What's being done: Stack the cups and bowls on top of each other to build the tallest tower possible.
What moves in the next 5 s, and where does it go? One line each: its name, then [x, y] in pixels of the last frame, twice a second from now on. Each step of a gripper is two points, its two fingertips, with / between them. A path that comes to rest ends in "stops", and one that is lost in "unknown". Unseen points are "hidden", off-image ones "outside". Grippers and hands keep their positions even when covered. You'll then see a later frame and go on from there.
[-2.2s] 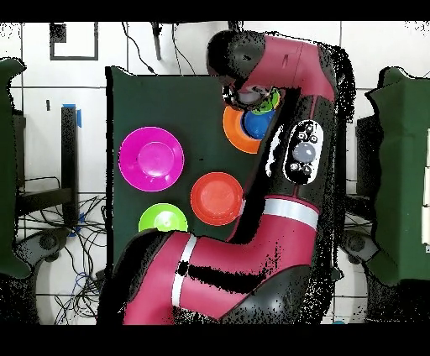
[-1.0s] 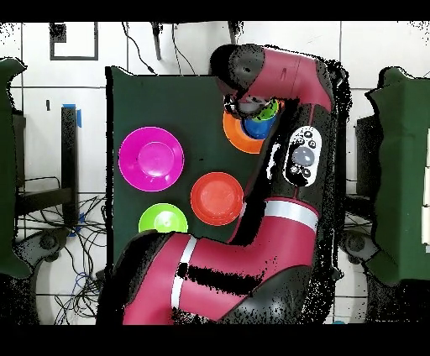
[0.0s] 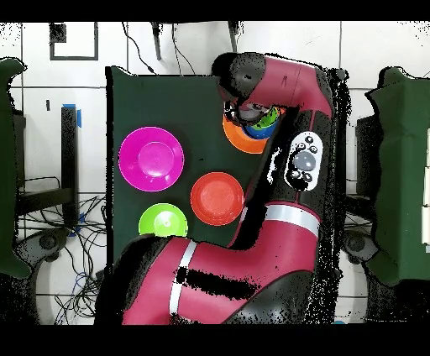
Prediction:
gripper: [249, 119]/[249, 119] [250, 117]/[250, 117] [250, 118]/[250, 118] [250, 118]/[250, 118] [250, 119]/[251, 118] [243, 119]/[257, 118] [243, 119]/[257, 118] [246, 118]/[260, 116] [249, 116]/[264, 114] [234, 106]/[249, 104] [206, 101]/[221, 100]

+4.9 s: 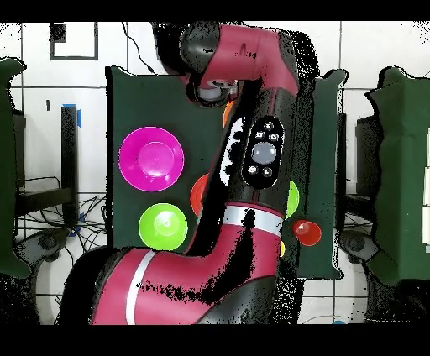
gripper: [210, 102]/[225, 100] [198, 102]/[214, 101] [204, 112]/[219, 111] [209, 122]/[224, 122] [213, 130]/[227, 130] [213, 138]/[227, 138] [214, 144]/[228, 144] [222, 144]/[237, 145] [241, 149]/[255, 150] [245, 152]/[260, 154] [243, 152]/[258, 154]

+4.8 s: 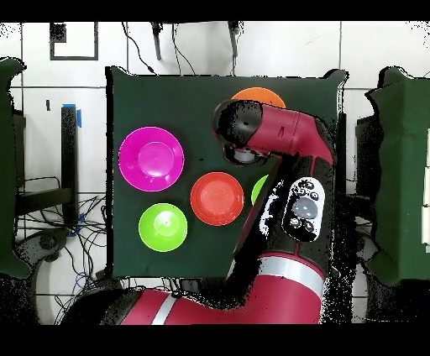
gripper: [245, 153]/[259, 154] [239, 151]/[254, 152] [223, 148]/[238, 148] [207, 134]/[221, 134] [196, 125]/[209, 126] [188, 123]/[202, 124] [182, 118]/[196, 120] [176, 109]/[191, 112] [180, 112]/[194, 116] [184, 111]/[198, 116] [177, 114]/[191, 119]

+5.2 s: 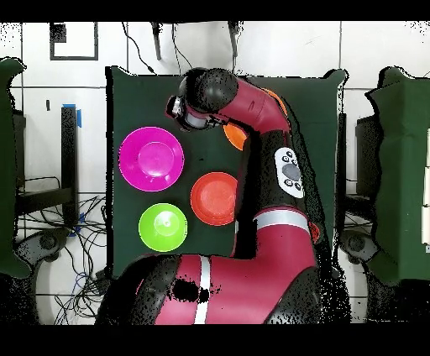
magenta bowl: [151, 159] [151, 159] [151, 159] [153, 159] [157, 159] [158, 160] [157, 166] stops
gripper: [175, 115]/[188, 120] [174, 123]/[187, 127] [177, 134]/[190, 137] [175, 133]/[187, 136] [173, 127]/[185, 130] [172, 127]/[184, 131] [169, 128]/[182, 131] [168, 122]/[182, 125] [173, 126]/[186, 129] [182, 144]/[196, 147] [178, 159]/[192, 161]

